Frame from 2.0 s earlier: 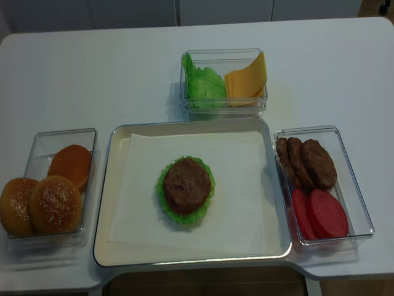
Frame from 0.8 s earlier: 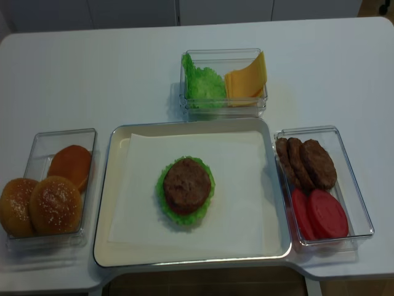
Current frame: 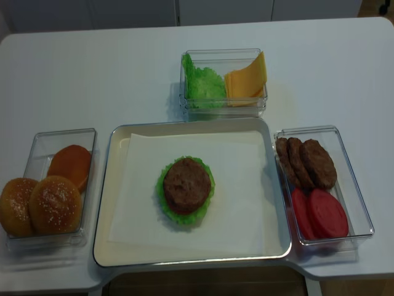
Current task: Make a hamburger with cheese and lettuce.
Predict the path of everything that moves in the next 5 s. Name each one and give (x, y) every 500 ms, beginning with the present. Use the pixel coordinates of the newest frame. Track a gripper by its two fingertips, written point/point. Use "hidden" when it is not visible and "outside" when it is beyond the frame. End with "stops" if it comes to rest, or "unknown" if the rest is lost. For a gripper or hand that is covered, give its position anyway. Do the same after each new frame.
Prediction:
yellow cheese slice: (249, 78) (249, 78) (249, 78) (249, 78) (249, 79) (249, 79) (249, 79) (250, 79) (253, 78) (262, 58) (271, 27)
black robot gripper: outside outside outside (255, 52)/(272, 56) (256, 56)/(270, 59) (257, 59)/(267, 61) (258, 60)/(264, 61) (259, 60)/(262, 61) (260, 55)/(263, 57) (260, 47)/(263, 48) outside

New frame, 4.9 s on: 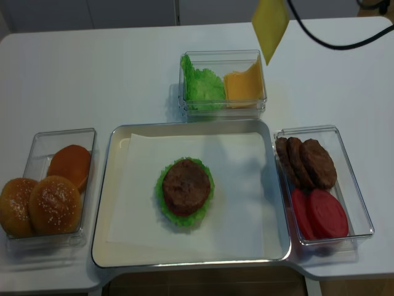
yellow cheese slice: (270, 26) (274, 29) (230, 123) (181, 189) (175, 191) (175, 190) (177, 188) (183, 185) (185, 187) stops
black robot gripper: outside outside (222, 86)/(227, 88) (173, 156)/(177, 157) (172, 160)/(176, 161) (173, 160)/(177, 161) (178, 159)/(182, 161) (187, 156)/(190, 158) (189, 159)/(193, 161) (190, 159)/(193, 160) (180, 161)/(193, 170)

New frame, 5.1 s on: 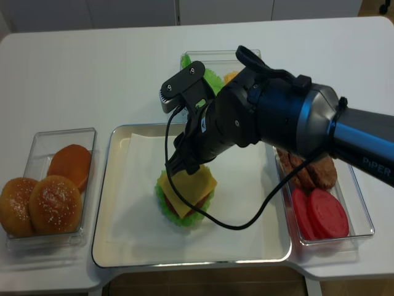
black robot gripper: (179, 162)/(193, 172) (179, 166)/(196, 174) (254, 131)/(280, 129) (316, 151)/(348, 146) outside outside outside outside outside outside outside

